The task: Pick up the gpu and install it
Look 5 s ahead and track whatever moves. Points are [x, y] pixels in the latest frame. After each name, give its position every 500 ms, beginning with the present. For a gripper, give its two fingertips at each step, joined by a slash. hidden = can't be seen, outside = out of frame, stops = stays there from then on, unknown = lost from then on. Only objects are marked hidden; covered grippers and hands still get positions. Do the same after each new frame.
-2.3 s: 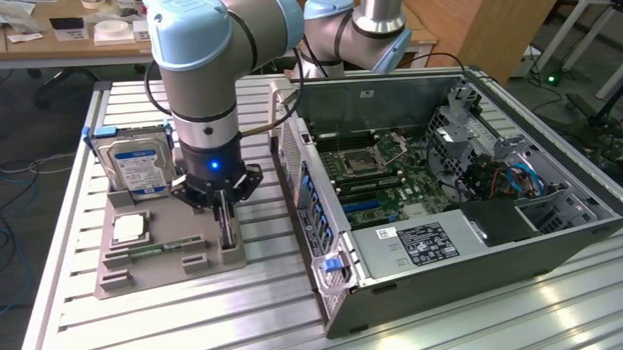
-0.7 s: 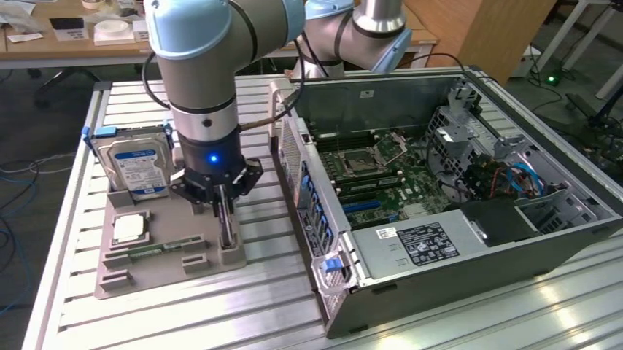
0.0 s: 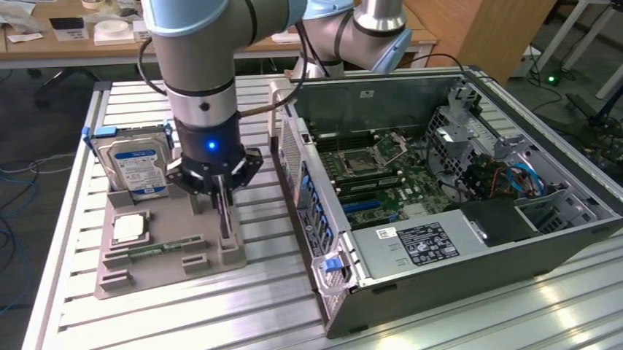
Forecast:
graphics card: [222, 199] [221, 192] [220, 186] [218, 178] [217, 170] [216, 160] [215, 150] [213, 137] [211, 124] [209, 112] [208, 101]
gripper: [227, 202]/[215, 204] [227, 196]/[214, 198] [226, 190]/[213, 192] [225, 182]/[212, 184] [224, 174]/[211, 176] [223, 165]/[209, 167] [222, 154]/[208, 156] [220, 142]/[205, 144] [219, 129]/[203, 131] [217, 117]/[201, 119] [216, 107]/[200, 108]

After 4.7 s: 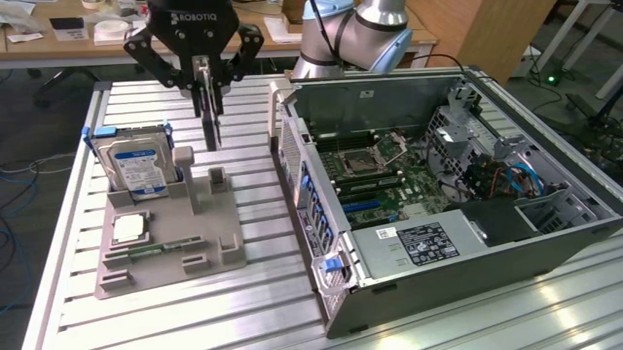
graphics card: [208, 105] [208, 98] [210, 96] [213, 96] [226, 95] [239, 95] [252, 94] [264, 93] [276, 93] [288, 92] [297, 92]
gripper: [217, 113]/[201, 114] [216, 103]/[199, 105] [216, 103]/[199, 105] [222, 103]/[205, 104] [233, 102]/[217, 103] [247, 101]/[231, 102] [258, 100]/[243, 101] [269, 100]/[254, 101] [280, 99]/[265, 100] [291, 98]/[276, 99] [298, 98]/[284, 99]

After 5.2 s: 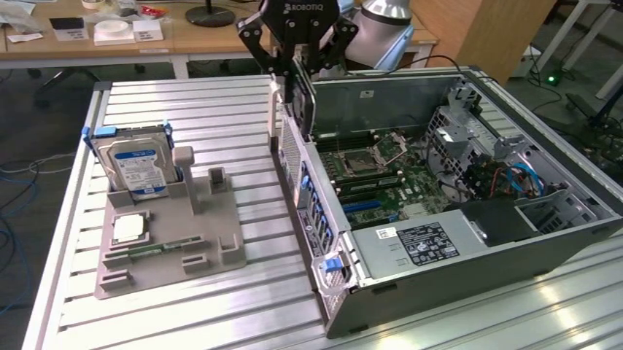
graphics card: [301, 91] [311, 91] [322, 90] [329, 90] [335, 90] [341, 89] [349, 88] [357, 88] [366, 87] [377, 87] [387, 86]
gripper: [301, 98]/[287, 99] [311, 97]/[297, 99] [322, 97]/[308, 98] [327, 97]/[313, 98] [332, 96]/[318, 97] [339, 96]/[326, 97] [348, 95]/[335, 96] [356, 95]/[343, 96] [365, 94]/[352, 95] [375, 94]/[362, 95] [384, 93]/[372, 94]

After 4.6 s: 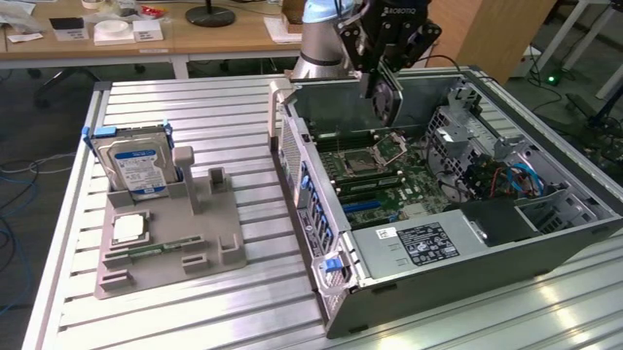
graphics card: [380, 87] [389, 86] [397, 85] [407, 84] [417, 83] [425, 83] [430, 83] stops
gripper: [377, 94]/[364, 94] [385, 93]/[373, 94] [395, 93]/[383, 94] [404, 92]/[393, 93] [413, 92]/[402, 92] [422, 91]/[411, 92] [429, 91]/[418, 92] stops

